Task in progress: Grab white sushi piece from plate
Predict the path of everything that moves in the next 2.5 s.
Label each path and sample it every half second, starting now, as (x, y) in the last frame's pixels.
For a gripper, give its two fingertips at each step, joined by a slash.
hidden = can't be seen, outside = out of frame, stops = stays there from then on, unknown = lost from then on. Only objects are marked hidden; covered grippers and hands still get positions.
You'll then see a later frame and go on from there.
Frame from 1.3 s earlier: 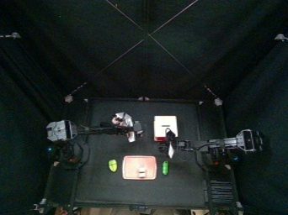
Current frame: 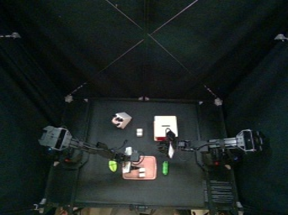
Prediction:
robot's left gripper: (141, 159)/(139, 169) (141, 163)/(139, 173) stops

